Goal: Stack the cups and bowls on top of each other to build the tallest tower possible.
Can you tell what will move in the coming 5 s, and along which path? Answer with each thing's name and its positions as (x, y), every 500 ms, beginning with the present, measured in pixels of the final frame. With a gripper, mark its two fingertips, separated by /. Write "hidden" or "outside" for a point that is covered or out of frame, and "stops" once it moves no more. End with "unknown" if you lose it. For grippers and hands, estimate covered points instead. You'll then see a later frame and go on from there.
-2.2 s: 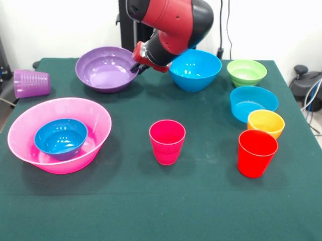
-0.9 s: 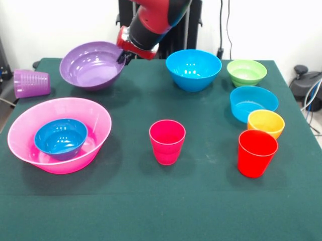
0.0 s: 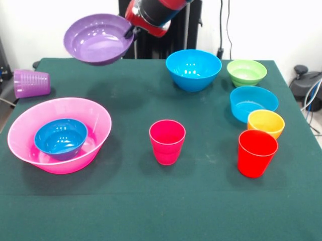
purple bowl: (99, 39) (92, 36) (85, 40) (75, 49) (68, 65) (66, 79) (63, 89) (51, 94) (44, 96) (42, 97) (39, 99)
gripper: (131, 40)/(131, 40) (126, 37)/(126, 37) (119, 41)/(119, 41) (112, 50)/(112, 50) (107, 65)/(107, 65) (105, 79)/(105, 79) (103, 89)/(103, 89) (91, 93)/(91, 93) (83, 96)/(83, 96) (83, 96)/(83, 96) (81, 97)/(81, 97)

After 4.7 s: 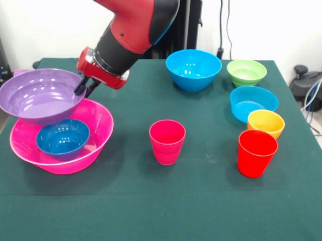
purple bowl: (42, 97) (37, 100) (32, 102) (30, 104) (36, 108) (45, 119) (53, 129) (56, 132) (56, 132) (57, 130) (57, 126)
gripper: (83, 96)/(83, 96) (77, 100)/(77, 100) (72, 102)/(72, 102) (72, 102)/(72, 102) (77, 105)/(77, 105) (91, 116)/(91, 116) (99, 125)/(99, 125) (101, 126)/(101, 126) (101, 126)/(101, 126) (101, 124)/(101, 124) (101, 121)/(101, 121)

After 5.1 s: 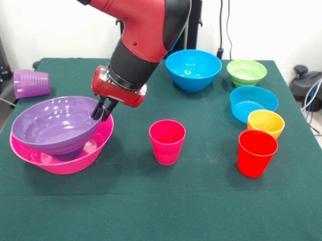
purple bowl: (57, 125) (58, 124) (59, 124) (62, 125) (65, 126) (58, 129) (53, 128) (53, 128) (53, 128) (54, 128) (57, 129)
gripper: (101, 120)/(101, 120) (101, 118)/(101, 118) (102, 119)/(102, 119) (103, 119)/(103, 119) (108, 121)/(90, 116) (101, 122)/(84, 116) (98, 122)/(81, 117) (104, 126)/(86, 120) (111, 131)/(92, 125) (119, 132)/(99, 126) (125, 132)/(106, 128)

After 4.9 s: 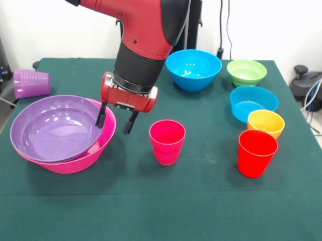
gripper: (124, 133)/(105, 128) (124, 132)/(105, 127) (126, 132)/(107, 127) (126, 127)/(108, 122) (122, 119)/(104, 114) (121, 117)/(103, 112) (120, 116)/(102, 111) (121, 116)/(102, 111) (122, 117)/(103, 112) stops

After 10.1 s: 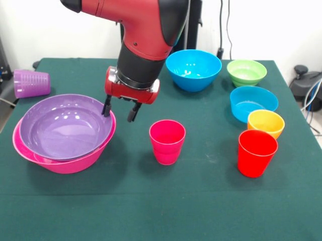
gripper: (129, 120)/(111, 116) (129, 120)/(111, 116) (127, 120)/(109, 116) (124, 119)/(106, 115) (123, 117)/(105, 113) (127, 113)/(109, 109) (124, 104)/(106, 100) (132, 90)/(114, 87) (163, 78)/(145, 77) (186, 69)/(169, 70) (190, 66)/(173, 66)

